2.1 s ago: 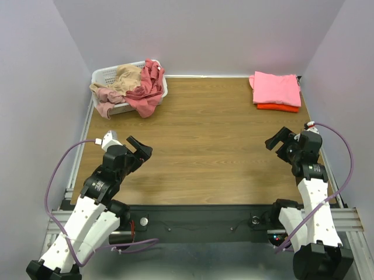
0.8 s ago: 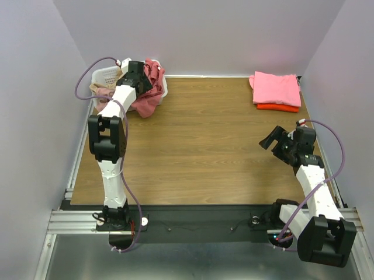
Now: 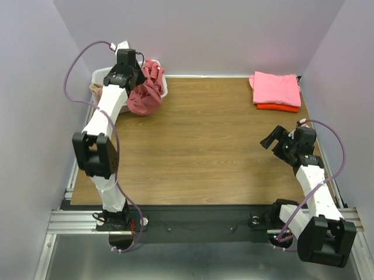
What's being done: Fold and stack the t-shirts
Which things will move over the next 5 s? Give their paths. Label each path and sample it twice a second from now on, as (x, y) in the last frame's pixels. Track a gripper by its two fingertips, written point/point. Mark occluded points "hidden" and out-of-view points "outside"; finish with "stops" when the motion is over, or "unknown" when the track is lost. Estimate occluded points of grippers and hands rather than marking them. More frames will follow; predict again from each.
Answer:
dusty red t-shirt: (145, 90) (161, 103) (248, 154) (211, 175) (205, 180) (204, 178) (203, 169) (202, 157) stops
left gripper: (143, 80)/(141, 82) (185, 65)/(185, 67) (258, 96)/(257, 99) (158, 119)/(157, 121) (148, 132)/(138, 141) (165, 151)/(151, 160) (166, 137)/(153, 148) (166, 136)/(153, 146) (178, 158)/(164, 165) (182, 160)/(172, 165) (180, 160)/(174, 164)
right gripper: (262, 145)/(273, 153) (261, 147)/(272, 155) (263, 143)/(275, 153) (262, 146)/(273, 154) (237, 156)/(249, 161) (230, 170)/(242, 174) (227, 159)/(241, 163) (231, 147)/(243, 151) (239, 153)/(251, 157) (240, 154)/(251, 158) (242, 155)/(252, 159)

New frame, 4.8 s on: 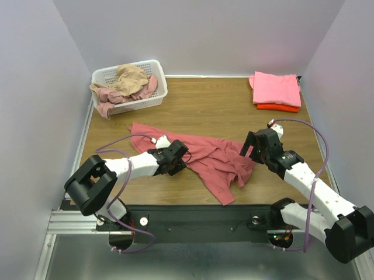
dusty red t-shirt: (202, 157) (202, 157) (202, 157) (202, 156) (201, 155) (200, 155) (206, 141) (208, 134) (210, 142) (215, 146) (215, 146)
left gripper: (180, 159)/(174, 164) (179, 161)/(175, 164) (175, 163)/(172, 165) (162, 156)/(161, 158) (154, 156)/(153, 157) (148, 157)/(147, 158) (131, 137)/(130, 139) (121, 123)/(120, 125) (133, 131)/(132, 133) (143, 139)/(142, 141) (143, 143)/(142, 145)
right gripper: (241, 155)/(252, 159) (243, 156)/(253, 159) (244, 154)/(254, 158) (244, 149)/(253, 153) (246, 147)/(254, 151) (251, 148)/(255, 151) (265, 125)/(267, 128) (276, 109)/(277, 111) (261, 109)/(263, 110) (243, 117)/(253, 120) (255, 146)/(266, 154)

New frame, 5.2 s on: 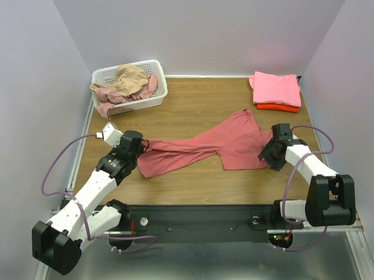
dusty red t-shirt: (215, 146) (215, 146) (210, 142) (195, 124) (210, 123) (201, 126) (207, 78) (213, 102) (211, 126) (212, 131) (213, 133)
left gripper: (143, 145)/(142, 146) (143, 145)/(142, 147) (137, 136)/(136, 138) (107, 101)/(106, 103) (74, 88)/(76, 91) (117, 58)/(118, 61) (136, 42)/(137, 44) (145, 124)/(144, 126) (153, 162)/(152, 163) (151, 170)/(150, 172) (149, 173)/(148, 175)
right gripper: (259, 158)/(271, 167) (262, 161)/(266, 165) (269, 143)/(271, 146) (299, 86)/(299, 89) outside (315, 32)/(314, 35) (309, 21)/(308, 24) (292, 99)/(292, 102) (287, 148)/(287, 150) (292, 162)/(291, 164) (290, 163)/(290, 165)

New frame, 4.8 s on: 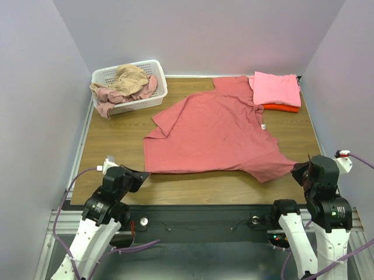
dusty red t-shirt: (214, 133) (213, 134) (213, 132) (218, 111) (224, 100) (218, 124) (213, 148) (213, 158) (211, 161) (206, 148) (205, 150)
left gripper: (149, 173)/(148, 174) (149, 173)/(148, 175) (149, 163)/(148, 164) (137, 116)/(137, 118) (88, 82)/(90, 84) (67, 91)/(70, 93) (75, 103)/(77, 105) (113, 105)/(113, 107) (143, 107)/(143, 109) (147, 107)/(147, 109) (147, 108)/(147, 110)
right gripper: (293, 165)/(293, 167) (285, 159)/(285, 161) (279, 141)/(280, 143) (304, 93)/(304, 96) outside outside outside outside (282, 81)/(282, 83) (267, 90)/(268, 92) (266, 101)/(267, 104)

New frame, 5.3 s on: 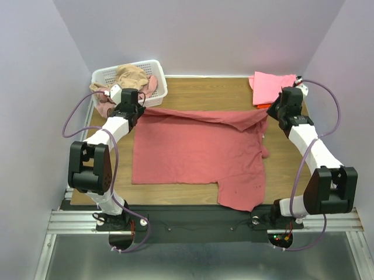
left gripper: (145, 108)/(144, 110) (144, 118)/(143, 120) (144, 125)/(139, 130) (144, 120)/(134, 130) (150, 121)/(135, 133) (153, 124)/(137, 137) (147, 134)/(132, 147) (144, 149)/(129, 163) (149, 137)/(133, 151) (157, 121)/(139, 135) (158, 117)/(138, 131)
right gripper: (267, 111)/(268, 113) (265, 132)/(266, 135) (262, 145)/(266, 149) (257, 136)/(267, 142) (248, 127)/(261, 134) (244, 125)/(257, 133) (246, 133)/(258, 138) (239, 150)/(251, 155) (227, 146)/(240, 150) (230, 134)/(243, 138) (228, 131)/(241, 134)

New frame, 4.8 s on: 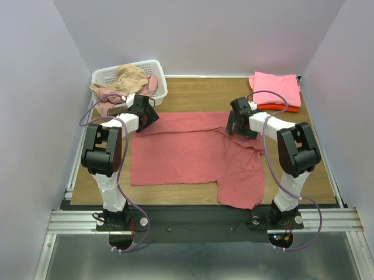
dusty red t-shirt: (203, 153) (202, 150) (202, 148) (202, 148) (202, 148) (202, 148) (202, 148) (202, 148) (202, 149) (199, 146) (195, 143)
left gripper: (158, 118)/(139, 132) (157, 116)/(137, 130) (154, 115)/(137, 128) (144, 156)/(127, 177) (144, 160)/(129, 183) (141, 165)/(133, 178) (140, 169)/(137, 173) (140, 169)/(137, 173) (140, 169)/(137, 173) (141, 168)/(138, 172) (142, 162)/(140, 166)
right gripper: (228, 132)/(241, 135) (227, 128)/(240, 132) (237, 125)/(248, 129) (247, 154)/(258, 159) (247, 155)/(258, 160) (247, 157)/(258, 162) (247, 167)/(259, 173) (239, 190)/(255, 195) (249, 197)/(252, 199) (244, 177)/(246, 179) (240, 153)/(243, 155)

